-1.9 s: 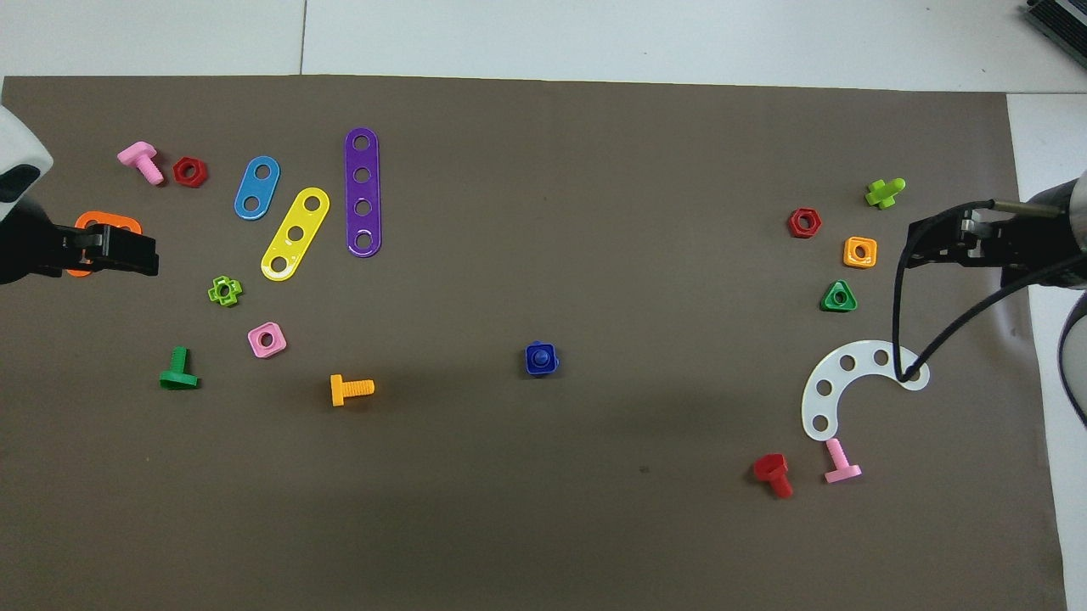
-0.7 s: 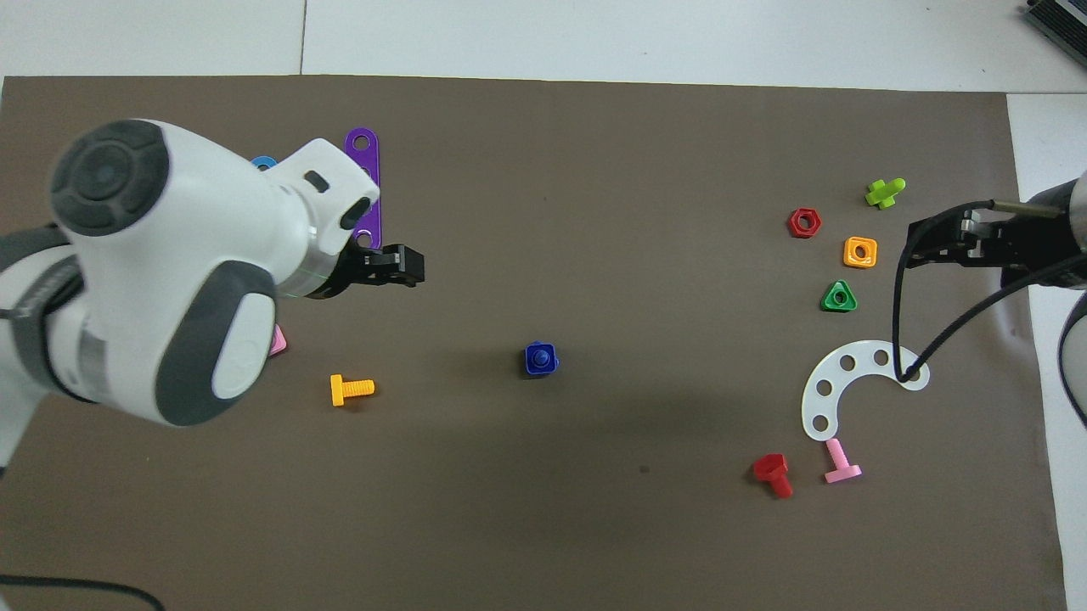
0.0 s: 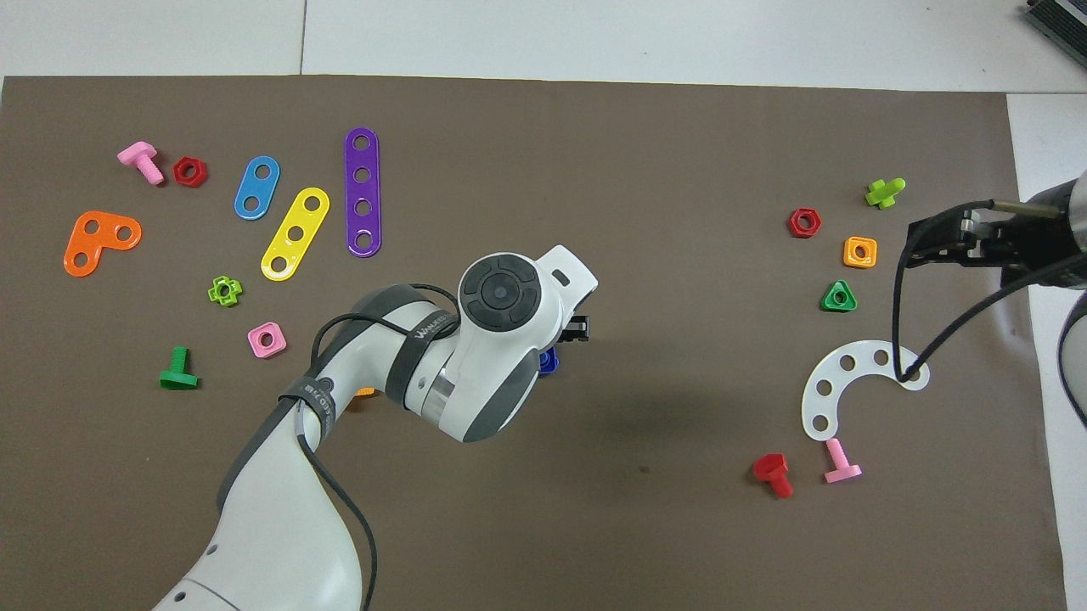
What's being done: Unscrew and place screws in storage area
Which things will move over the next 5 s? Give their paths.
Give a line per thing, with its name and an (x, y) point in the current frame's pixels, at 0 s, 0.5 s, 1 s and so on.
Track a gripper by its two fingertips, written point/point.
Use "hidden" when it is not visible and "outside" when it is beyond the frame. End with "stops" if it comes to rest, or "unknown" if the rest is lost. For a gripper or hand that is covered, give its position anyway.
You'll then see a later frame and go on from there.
blue square nut: (540, 358) (540, 358) hidden hidden hidden (399, 283) (341, 296) stops
left gripper: (564, 350)/(560, 331) (553, 362)/(550, 340) (545, 368)/(543, 345) (537, 353)/(536, 330) (491, 315)/(491, 291) (399, 292)/(406, 270) (339, 295)/(355, 278) (293, 283)/(306, 266) (188, 316)/(192, 297) (123, 309)/(125, 292) (85, 285)/(85, 266)
right gripper: (905, 263)/(909, 243) (905, 263)/(909, 243) (905, 263)/(909, 243) (905, 263)/(909, 243) (905, 263)/(909, 243) (874, 267)/(876, 247) (758, 274)/(760, 257) (631, 286)/(633, 269) (553, 320)/(553, 300) (535, 355)/(535, 333) (533, 358)/(533, 343)

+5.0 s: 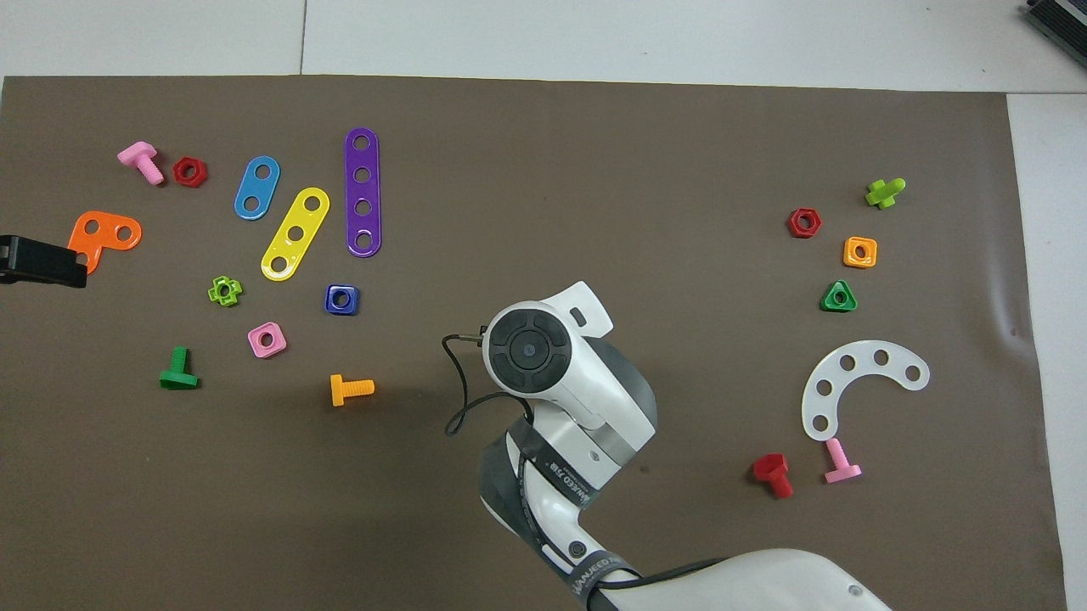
blue triangle-head screw: hidden hidden hidden (733, 302) (769, 301) stops
left gripper: (85, 285)/(85, 266) (88, 284)/(88, 265) (88, 288)/(89, 269) (75, 280)/(76, 261) (72, 264)/(72, 245) (87, 271)/(87, 252) (96, 285)/(96, 265) (98, 289)/(100, 270) (103, 282)/(104, 262) stops
right gripper: (533, 358)/(533, 343) (538, 348)/(538, 335) (628, 328)/(628, 314) (734, 307)/(734, 294) (771, 306)/(771, 292) (772, 307)/(772, 289) (774, 301)/(774, 282) (801, 295)/(801, 277) (875, 270)/(877, 252) (892, 271)/(892, 252) (892, 277)/(892, 256)

